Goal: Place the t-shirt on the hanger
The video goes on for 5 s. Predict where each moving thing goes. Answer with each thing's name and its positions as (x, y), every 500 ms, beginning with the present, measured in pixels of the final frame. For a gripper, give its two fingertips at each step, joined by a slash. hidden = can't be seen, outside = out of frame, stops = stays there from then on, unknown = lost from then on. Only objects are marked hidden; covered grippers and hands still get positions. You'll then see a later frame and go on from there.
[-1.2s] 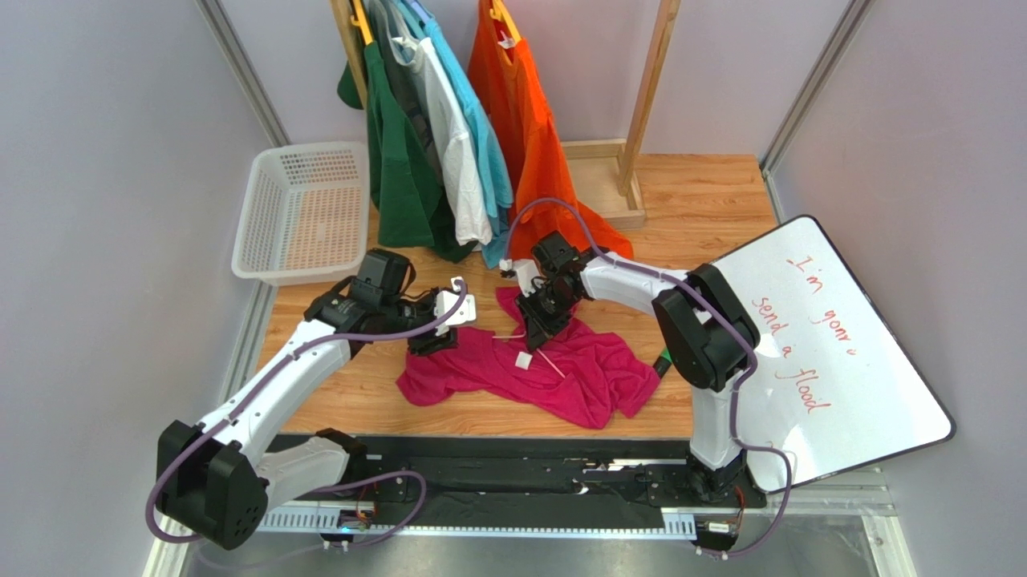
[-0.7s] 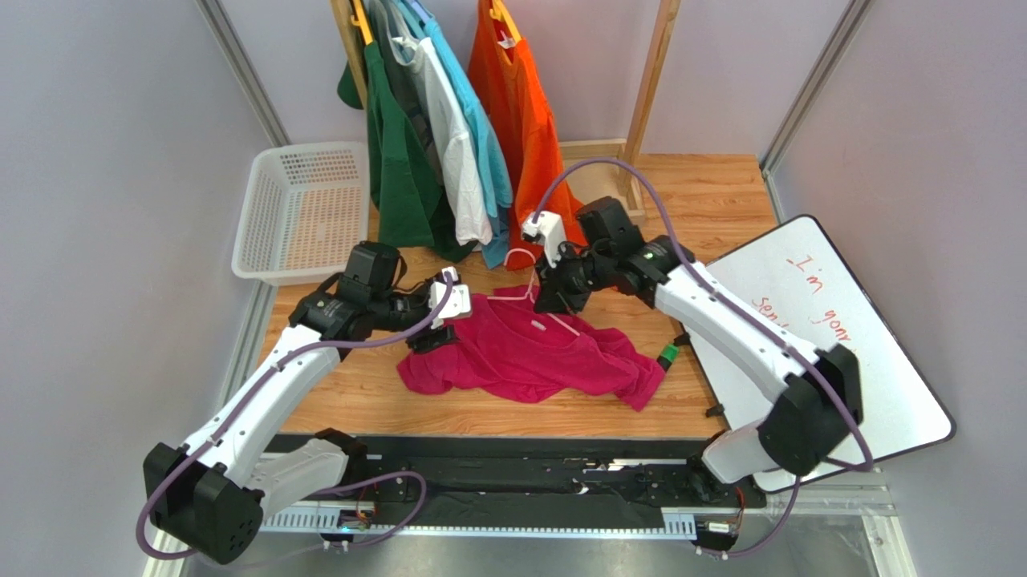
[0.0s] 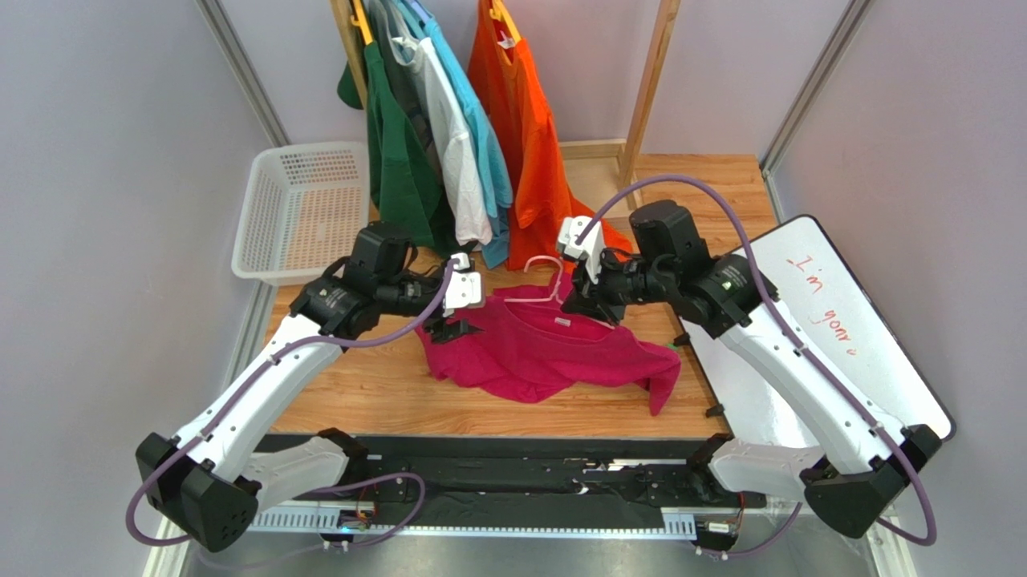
magenta t-shirt: (546, 349) (559, 349) (549, 344) (546, 341) (543, 341) (557, 335) (594, 320) (633, 305) (646, 175) (630, 131) (621, 132)
pink wire hanger: (550, 298) (555, 304) (557, 301) (565, 301) (565, 294) (578, 281) (620, 255) (662, 227) (676, 60) (660, 16) (644, 20)
robot's left gripper: (483, 289)/(485, 329) (492, 311)/(492, 311) (489, 307)/(489, 307) (492, 307)/(492, 307) (492, 308)/(492, 308) (493, 264)/(493, 312) (471, 224)/(486, 273) (465, 240)/(479, 290) (463, 239)/(479, 289) (453, 239)/(472, 288) (446, 247)/(467, 295)
robot's right gripper: (563, 307)/(563, 307) (570, 313)/(570, 312) (597, 339)/(617, 296) (638, 373)/(651, 328) (625, 359)/(625, 358) (645, 362)/(645, 362) (687, 349)/(687, 349) (721, 330)/(722, 330) (705, 166)/(705, 166) (674, 100)/(675, 100) (660, 115)/(661, 115)

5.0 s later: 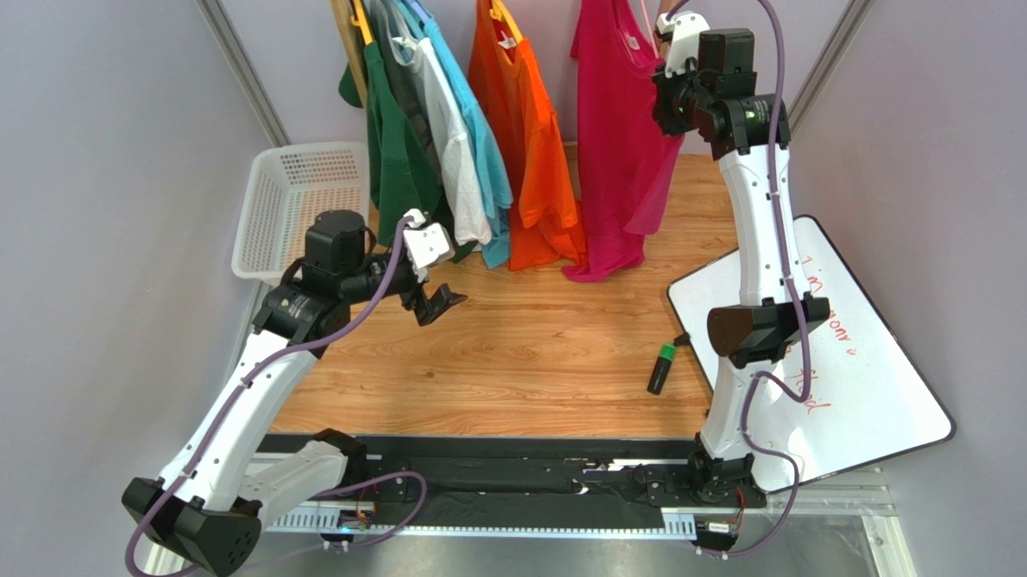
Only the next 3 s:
magenta t-shirt: (621, 131) (615, 144) (607, 122) (596, 128) (601, 134) stops
pink wire hanger: (645, 19) (620, 33) (630, 7) (592, 16) (589, 22) stops
robot's left gripper: (446, 246)/(467, 294) (440, 255)/(463, 303) (436, 259)/(460, 307) (432, 261)/(456, 310) (429, 265)/(454, 309) (393, 228)/(426, 247) (352, 284)/(392, 296)
robot's right gripper: (660, 114)/(660, 114) (659, 132)/(660, 132) (652, 94)/(652, 93) (622, 107)/(622, 107) (631, 112)/(665, 104) (660, 160)/(709, 139) (654, 302)/(697, 282)

